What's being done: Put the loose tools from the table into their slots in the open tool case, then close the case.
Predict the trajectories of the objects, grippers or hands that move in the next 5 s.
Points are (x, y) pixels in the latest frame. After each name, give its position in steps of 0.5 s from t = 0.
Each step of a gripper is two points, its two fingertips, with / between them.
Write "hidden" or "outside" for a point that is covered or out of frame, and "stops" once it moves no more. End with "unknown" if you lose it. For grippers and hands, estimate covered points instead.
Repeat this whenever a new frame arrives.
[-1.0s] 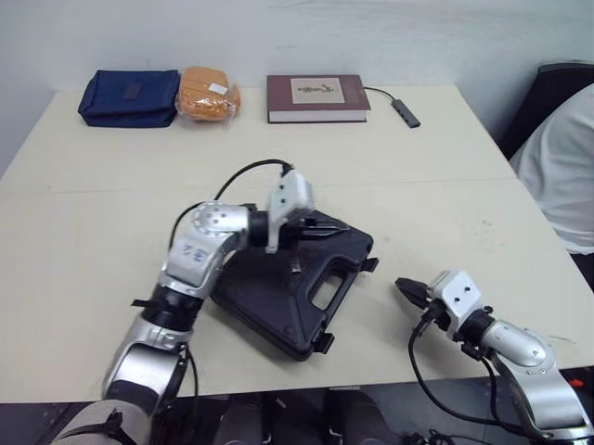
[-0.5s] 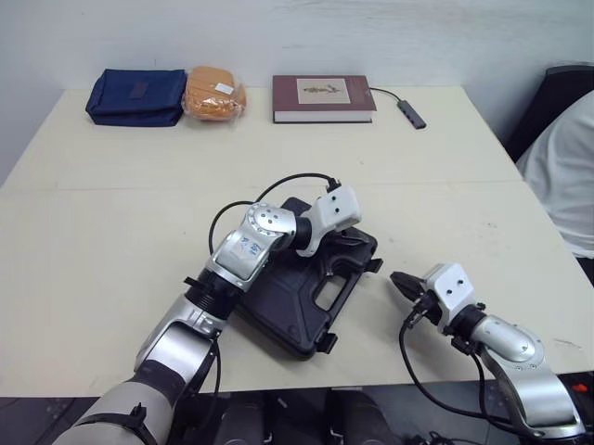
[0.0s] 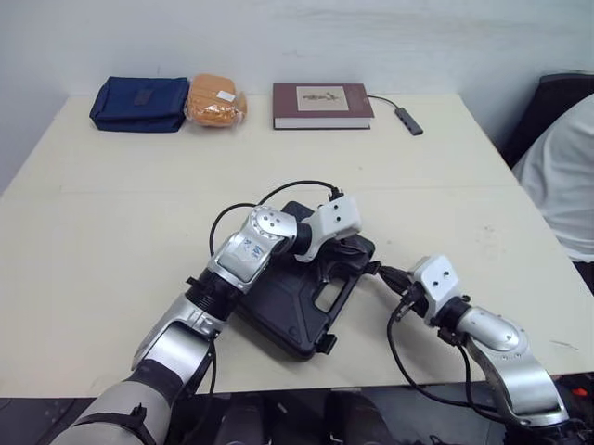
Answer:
black plastic tool case: (293, 279) (292, 282) (289, 282) (285, 284) (280, 286) (283, 286) (296, 285) stops
left gripper: (365, 252)/(363, 249) (362, 255)/(360, 252) (360, 256)/(358, 253) (355, 256)/(354, 254) (351, 258)/(349, 255) (348, 259)/(346, 255) (333, 276)/(332, 272) (315, 320)/(315, 316) (315, 334)/(314, 329) stops
right gripper: (378, 271)/(380, 266) (371, 269)/(374, 264) (366, 268)/(368, 263) (360, 269)/(363, 264) (355, 270)/(357, 266) (367, 277)/(369, 273) (383, 298)/(386, 293) (369, 340)/(371, 334) (348, 359)/(350, 354) (332, 360)/(333, 354) (320, 355)/(321, 350)

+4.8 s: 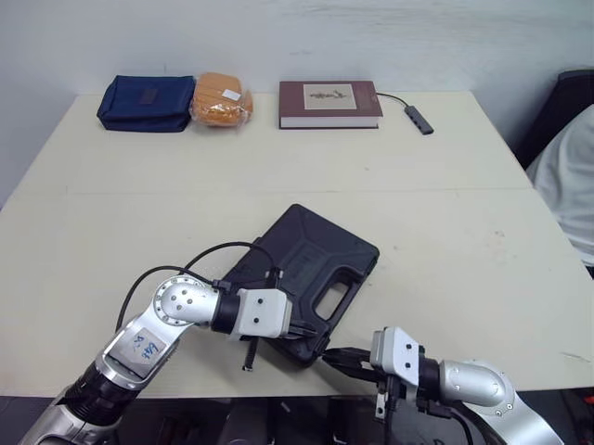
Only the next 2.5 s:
black plastic tool case: (297, 284) (291, 283) (285, 281) stops
left gripper: (317, 334)/(316, 330) (315, 331)/(315, 327) (313, 328)/(313, 325) (306, 329)/(306, 325) (274, 319)/(274, 312) (201, 284)/(199, 261)
right gripper: (322, 357)/(324, 351) (316, 352)/(318, 347) (310, 348)/(312, 342) (313, 344)/(314, 339) (349, 342)/(350, 334) (421, 313)/(424, 297)

